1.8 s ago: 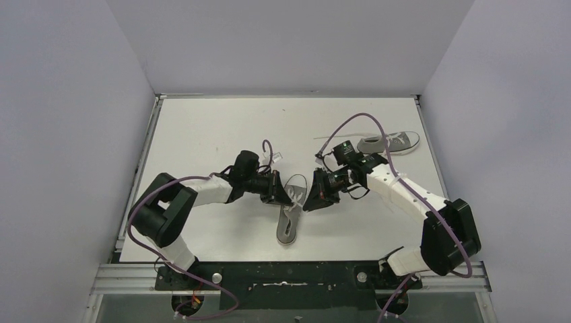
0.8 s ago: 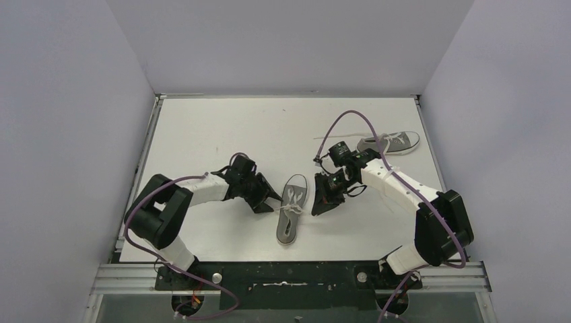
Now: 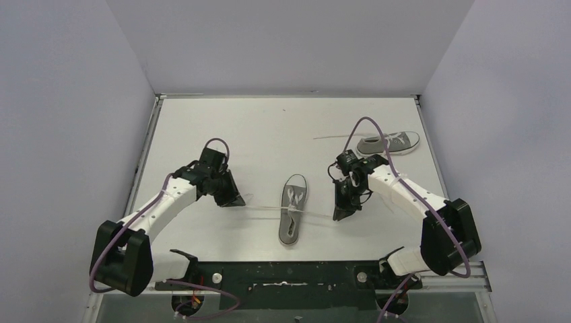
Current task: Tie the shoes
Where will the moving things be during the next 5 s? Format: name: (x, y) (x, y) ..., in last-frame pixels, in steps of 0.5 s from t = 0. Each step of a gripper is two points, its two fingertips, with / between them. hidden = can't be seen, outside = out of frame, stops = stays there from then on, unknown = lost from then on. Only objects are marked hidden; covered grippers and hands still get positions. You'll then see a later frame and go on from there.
robot's left gripper: (243, 204)/(244, 203) (223, 212)/(224, 212) (263, 206)/(281, 209) (285, 209)/(296, 215) (291, 209)/(298, 213) (287, 210)/(287, 211) (276, 213)/(277, 214) (278, 212)/(279, 213) stops
robot's right gripper: (335, 219)/(337, 219) (345, 225)/(348, 226) (338, 223)/(340, 223) (331, 227)/(333, 227) (329, 226)/(331, 227) (333, 230)/(335, 230) (339, 223)/(341, 224) (340, 218)/(342, 218) (337, 205)/(357, 208) (318, 206)/(337, 208) (368, 199)/(373, 201)

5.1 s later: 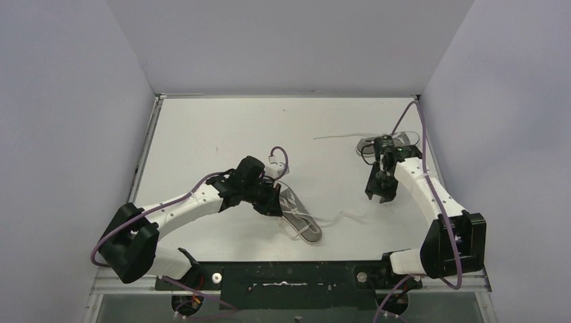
robot's left gripper: (281, 214)/(282, 214) (281, 215)/(282, 215) (283, 214)/(284, 214) (284, 208)/(285, 209) (286, 206)/(287, 207) (287, 209)/(287, 210) (290, 209)/(291, 210) (291, 209)/(291, 210) (292, 207)/(293, 207) (294, 207)/(295, 207) (296, 204)/(297, 204)
robot's right gripper: (371, 198)/(380, 201) (346, 215)/(361, 221) (340, 227)/(354, 228) (343, 210)/(345, 210) (292, 173)/(294, 175) (257, 189)/(262, 191) (289, 184)/(304, 188) (292, 190)/(303, 193) (294, 210)/(307, 201) (297, 241)/(295, 224) (299, 248)/(293, 236)

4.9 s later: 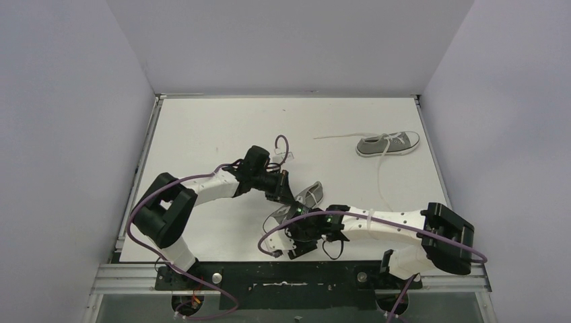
robot's left gripper: (296, 204)/(297, 204) (296, 202)/(297, 203) (291, 201)/(291, 201) (289, 200)/(290, 200) (292, 196)/(292, 196) (291, 199)/(291, 199) (291, 203)/(291, 203) (290, 203)/(291, 203) (284, 206)/(285, 206) (285, 207)/(287, 207) (289, 210)/(299, 211)
robot's right gripper: (298, 246)/(293, 233) (293, 240)/(292, 238) (280, 224)/(280, 222) (281, 216)/(282, 214) (307, 194)/(308, 193) (311, 202)/(312, 203) (311, 200)/(312, 200) (309, 192)/(310, 193) (323, 187)/(325, 187) (315, 185)/(316, 185) (313, 185)/(314, 186)

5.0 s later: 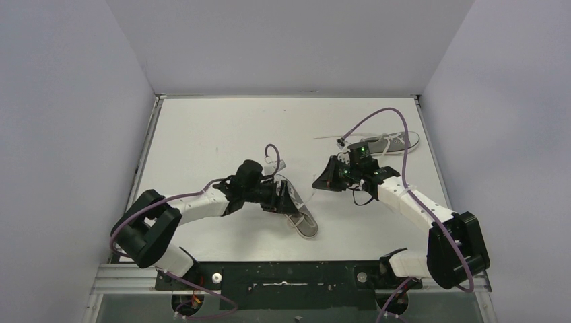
robot's left gripper: (288, 210)/(298, 212) (292, 207)/(297, 208) (293, 206)/(295, 206) (294, 206)/(295, 206) (294, 206)/(295, 206) (294, 206)/(295, 207) (295, 207)/(296, 206) (295, 208)/(296, 208) (298, 205)/(298, 205) stops
robot's right gripper: (313, 185)/(314, 186) (310, 186)/(312, 187) (315, 205)/(318, 206) (307, 192)/(313, 191) (298, 198)/(301, 198) (297, 202)/(299, 202) (295, 204)/(297, 204) (287, 206)/(291, 207) (289, 205)/(297, 205) (314, 187)/(319, 184) (307, 193)/(310, 190)

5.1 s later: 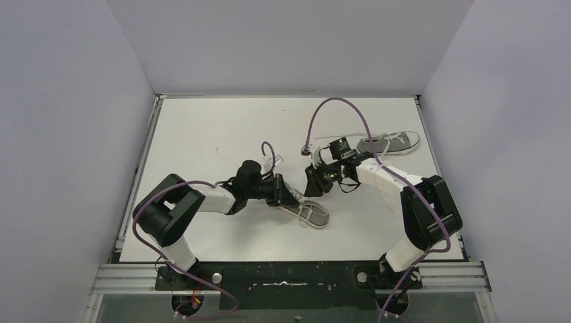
robot's right gripper: (305, 195)/(307, 192) (301, 201)/(303, 198) (297, 202)/(298, 199) (294, 203)/(296, 199) (298, 200)/(299, 199) (306, 200)/(308, 199) (306, 197)/(307, 196) (304, 197)/(306, 197) (303, 198)/(305, 198) (304, 198)/(305, 197) (306, 193)/(312, 191)

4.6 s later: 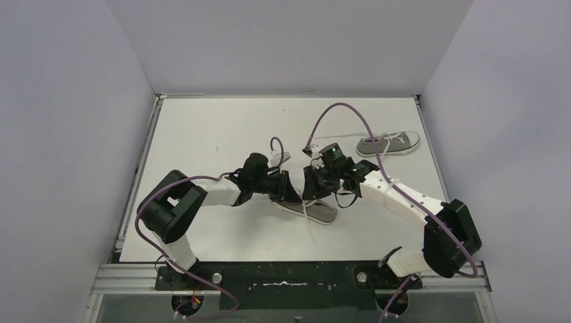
robot's left gripper: (301, 202)/(302, 202) (304, 199)/(304, 199) (303, 201)/(304, 201) (304, 207)/(305, 207) (304, 206)/(305, 206) (298, 213)/(298, 213) (297, 211)/(298, 211) (296, 209)/(298, 209) (298, 211)/(299, 211) (303, 204)/(303, 204) (304, 208)/(305, 209)
robot's right gripper: (303, 197)/(306, 196) (306, 194)/(311, 192) (314, 195)/(319, 194) (311, 197)/(318, 196) (332, 194)/(343, 197) (328, 213)/(336, 216) (313, 202)/(324, 204) (305, 195)/(313, 197) (307, 201)/(313, 203) stops

